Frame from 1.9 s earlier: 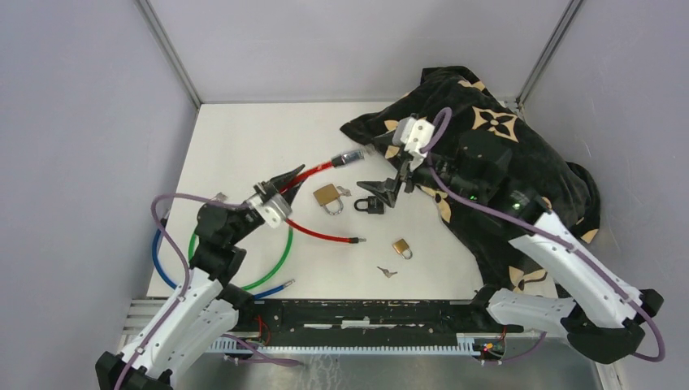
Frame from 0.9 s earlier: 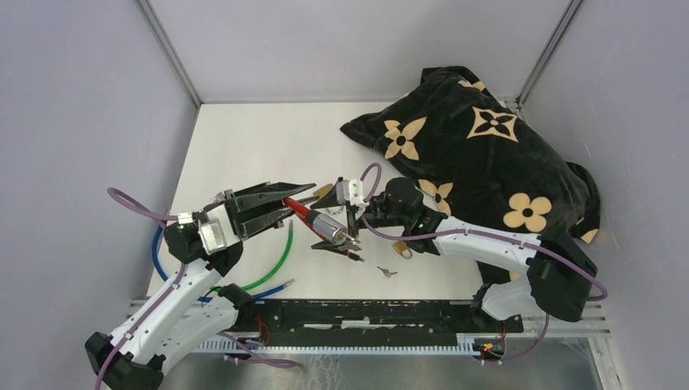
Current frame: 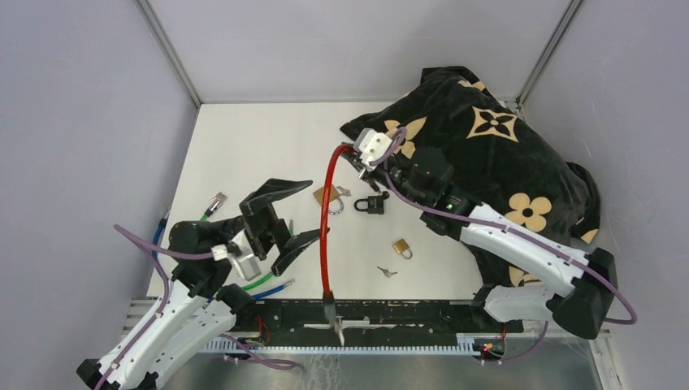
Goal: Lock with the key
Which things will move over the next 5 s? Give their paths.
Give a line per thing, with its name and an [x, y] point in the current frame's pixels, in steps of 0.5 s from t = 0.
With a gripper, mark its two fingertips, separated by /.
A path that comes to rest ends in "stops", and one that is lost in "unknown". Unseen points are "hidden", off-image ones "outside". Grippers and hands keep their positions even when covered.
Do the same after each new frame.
red cable lock: [331, 232] [341, 193] [347, 180] [343, 174] [338, 175] [334, 177] [331, 180] [335, 183] [333, 179] [332, 173] [326, 170]
cable lock's silver keys: [340, 332] [334, 285] [338, 261] [325, 242] [323, 240] [322, 229] [322, 219] [319, 213] stops
robot's left gripper: [314, 183]/[329, 226] [313, 177]/[326, 210] [317, 193]/[332, 221] [316, 199]/[332, 220] [325, 212]/[326, 212] [311, 191]/[312, 192] [307, 192]/[307, 193] [305, 191]/[305, 192] [300, 187]/[301, 188] stops
robot's right gripper: [341, 146]/[342, 145] [389, 119]/[391, 118] [393, 123]/[394, 121] [391, 126]/[392, 124] [382, 132]/[383, 130] [359, 174]/[366, 167] [365, 188]/[380, 170] [376, 195]/[392, 171] [379, 200]/[397, 172] [380, 196]/[392, 180] [382, 184]/[383, 182]

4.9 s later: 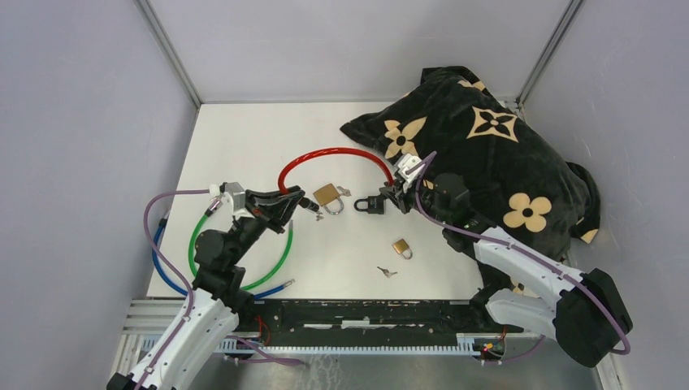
red cable lock: [333, 173] [279, 152] [231, 150] [226, 153] [224, 154] [222, 154] [221, 158] [221, 162] [220, 162] [217, 155] [214, 147]
cable lock's silver keys: [320, 215] [310, 191] [296, 177] [294, 180] [292, 178] stops
robot's left gripper: [301, 187]/[301, 188] [272, 164]/[273, 164] [249, 160]/[249, 160] [248, 160]/[247, 160] [244, 160]/[244, 160] [244, 160]/[243, 160] [249, 163]/[248, 162] [248, 164]/[248, 163] [247, 166]/[246, 165] [247, 163]/[247, 162] [243, 159]/[243, 159]
robot's right gripper: [382, 186]/[384, 184] [313, 143]/[315, 139] [256, 147]/[258, 142] [254, 151]/[256, 147] [254, 152]/[255, 148] [252, 157]/[253, 153] [254, 163]/[255, 158] [250, 168]/[251, 164] [251, 168]/[252, 164] [248, 169]/[251, 157] [251, 181]/[254, 158]

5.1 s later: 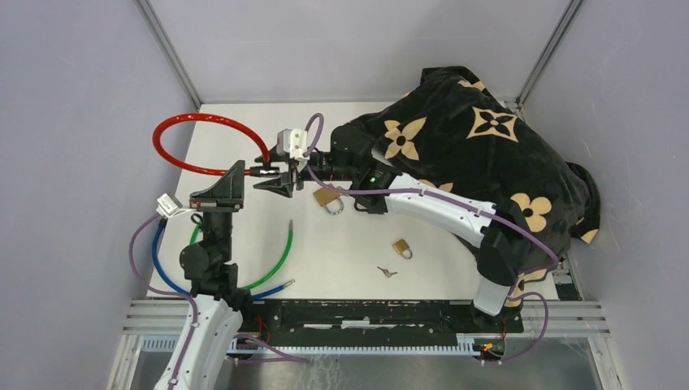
red cable lock: [213, 145] [210, 160] [212, 159] [213, 163] stops
robot's right gripper: [254, 185]/[255, 162] [262, 198]/[259, 164] [266, 195]/[265, 158] [286, 192]/[283, 152] [287, 194]/[285, 168] [283, 179]/[284, 166] [281, 175]/[281, 175] [283, 178]/[283, 178] [293, 193]/[293, 176] [289, 185]/[293, 169] [285, 181]/[285, 181]

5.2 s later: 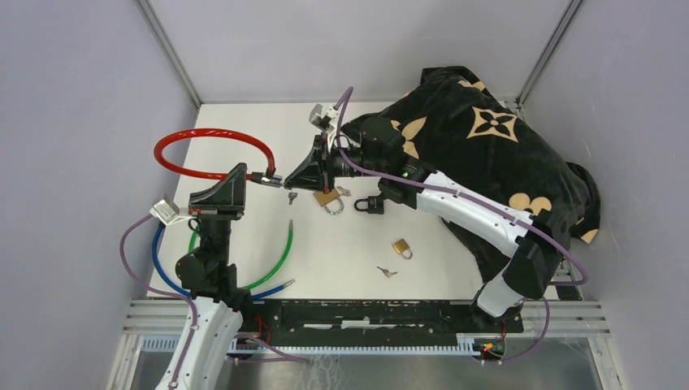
robot's right gripper: [286, 180]/[286, 180] [293, 181]/[293, 181] [311, 159]/[318, 150] [317, 183]/[317, 173] [301, 188]/[296, 188] [297, 184]/[291, 183] [291, 179]/[287, 178] [286, 182]/[286, 182] [282, 184]/[282, 184] [282, 186]/[282, 185] [286, 190]/[284, 181]

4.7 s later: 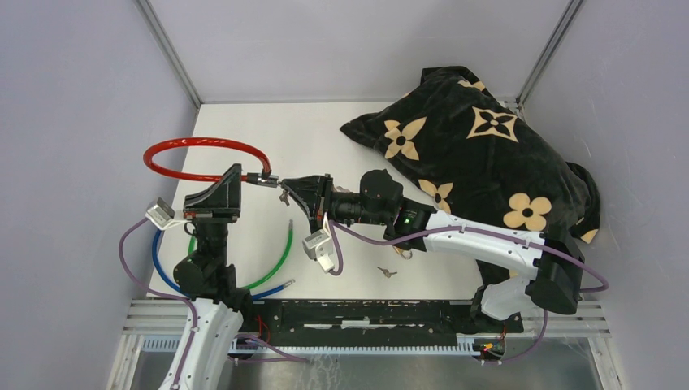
robot's right gripper: [283, 187]/[283, 184] [292, 195]/[288, 179] [306, 200]/[306, 164] [282, 201]/[286, 155] [256, 171]/[263, 145] [253, 138]/[254, 134] [252, 149]/[253, 145] [252, 147]/[253, 143] [251, 149]/[252, 146] stops

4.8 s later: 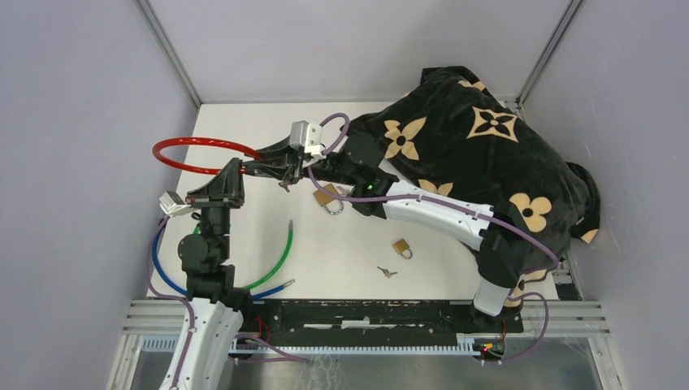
red cable lock: [212, 157] [203, 134] [199, 151] [201, 166] [204, 168] [205, 166] [206, 166] [213, 156] [217, 147] [219, 126] [229, 130]
cable lock's silver keys: [283, 182] [282, 172] [281, 174] [280, 175] [282, 175] [282, 173] [280, 170] [286, 171] [289, 171] [289, 169] [292, 176]
robot's right gripper: [244, 160]/[245, 156] [252, 168]/[255, 150] [269, 178]/[268, 146] [284, 169]/[281, 142] [282, 177]/[282, 157] [278, 179]/[277, 165] [277, 169]/[277, 169] [283, 169]/[283, 169] [287, 169]/[288, 164] [293, 180]/[294, 150] [299, 182]/[298, 152]

